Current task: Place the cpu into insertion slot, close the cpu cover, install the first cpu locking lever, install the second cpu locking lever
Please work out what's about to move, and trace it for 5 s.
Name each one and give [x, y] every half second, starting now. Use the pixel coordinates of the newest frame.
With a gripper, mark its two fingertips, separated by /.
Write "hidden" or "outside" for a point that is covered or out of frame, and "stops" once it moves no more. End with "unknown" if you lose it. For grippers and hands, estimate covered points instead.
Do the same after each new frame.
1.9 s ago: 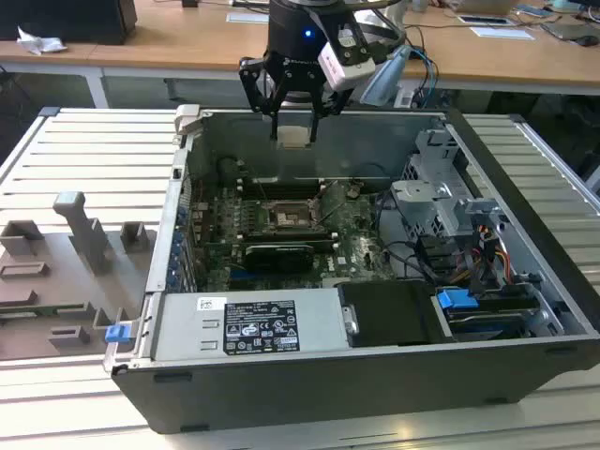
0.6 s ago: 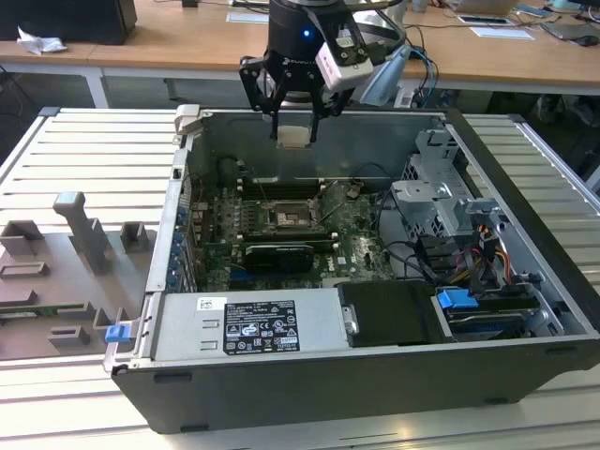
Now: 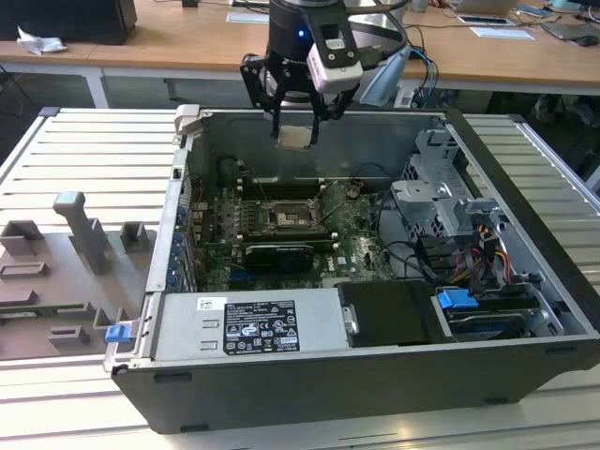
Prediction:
gripper: [312, 144]/[279, 140] [313, 145]/[281, 139] [313, 147]/[282, 139] [314, 148]/[283, 139] [314, 149]/[285, 139] [314, 150]/[286, 139] [315, 151]/[288, 138] [315, 153]/[290, 138] [314, 154]/[291, 139] stops

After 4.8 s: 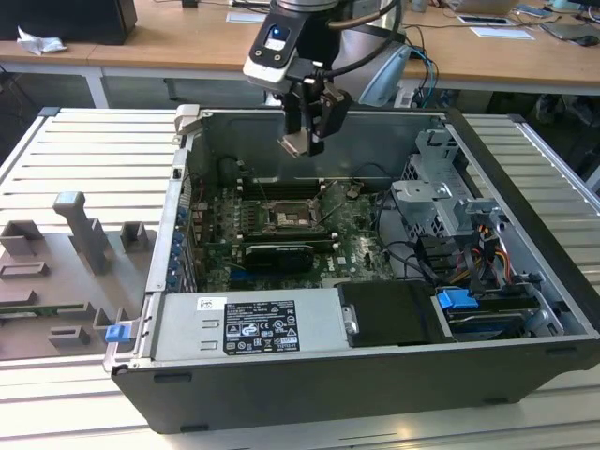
silver square CPU: [299, 143] [299, 145] [299, 147] [298, 150] [297, 156] [296, 163] [295, 170] [294, 176] [293, 182] [292, 188] [291, 194]
gripper: [314, 157]/[295, 139] [313, 160]/[297, 141] [312, 162]/[298, 143] [311, 164]/[300, 144] [310, 170]/[301, 150] [308, 179]/[301, 159] [307, 185]/[301, 164] [305, 192]/[300, 172] [303, 199]/[298, 178] [302, 204]/[298, 184] [301, 209]/[298, 189]

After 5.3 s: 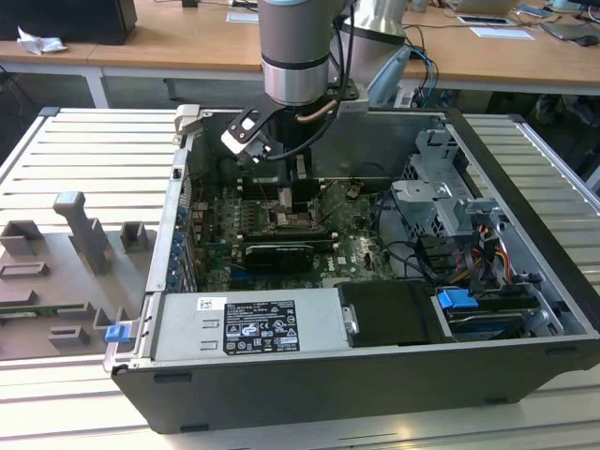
silver square CPU: [291, 198] [291, 204] [291, 209] [291, 211] stops
gripper: [300, 213]/[297, 192] [299, 219]/[296, 199] [298, 224]/[295, 205] stops

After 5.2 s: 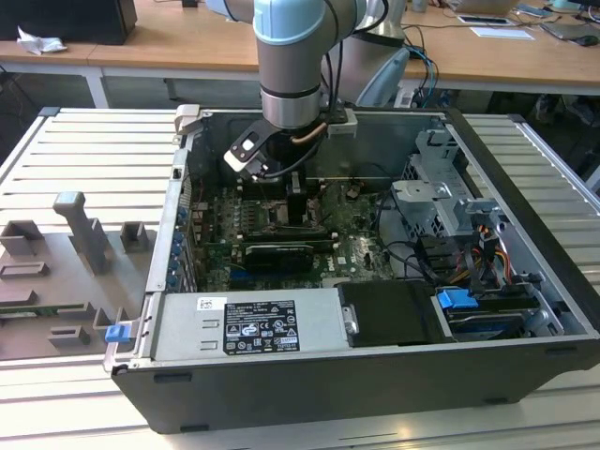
gripper: [296, 226]/[293, 204] [297, 224]/[294, 202] [296, 219]/[295, 209] [296, 213]/[296, 213] [296, 212]/[296, 212] [296, 209]/[296, 208] [300, 208]/[300, 207] [308, 194]/[308, 193] [311, 189]/[311, 189] [318, 186]/[318, 186] [328, 186]/[328, 186]

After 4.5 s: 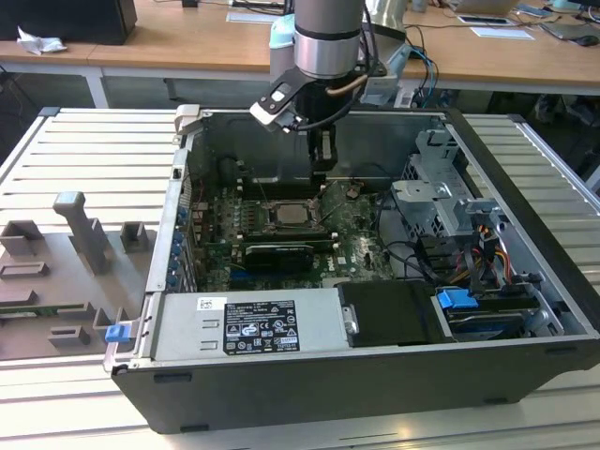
metal CPU socket cover: [330, 202] [330, 202] [330, 202] [330, 202] [330, 202] [330, 202] [328, 201] [323, 199] [316, 198] [305, 205] [293, 214]
gripper: [318, 186]/[318, 186] [328, 186]/[328, 186] [335, 186]/[335, 186] [346, 186]/[346, 186] [350, 187]/[350, 187] [352, 190]/[352, 190] [352, 194]/[352, 194] [343, 194]/[343, 194] [331, 195]/[331, 194] [319, 196]/[319, 196] [307, 199]/[307, 199]

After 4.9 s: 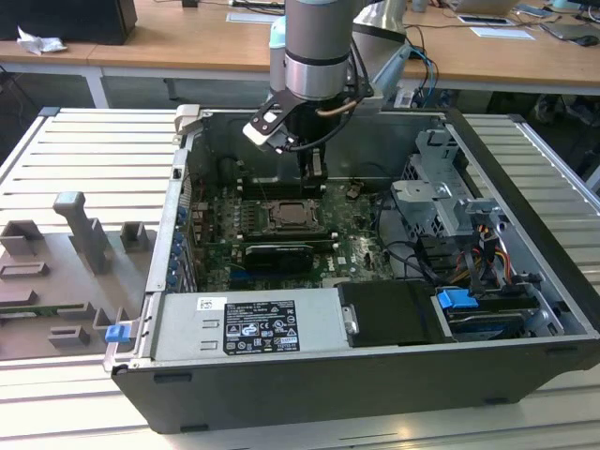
gripper: [308, 199]/[308, 198] [301, 200]/[300, 200] [297, 201]/[297, 201] [295, 201]/[295, 201] [295, 194]/[295, 194] stops

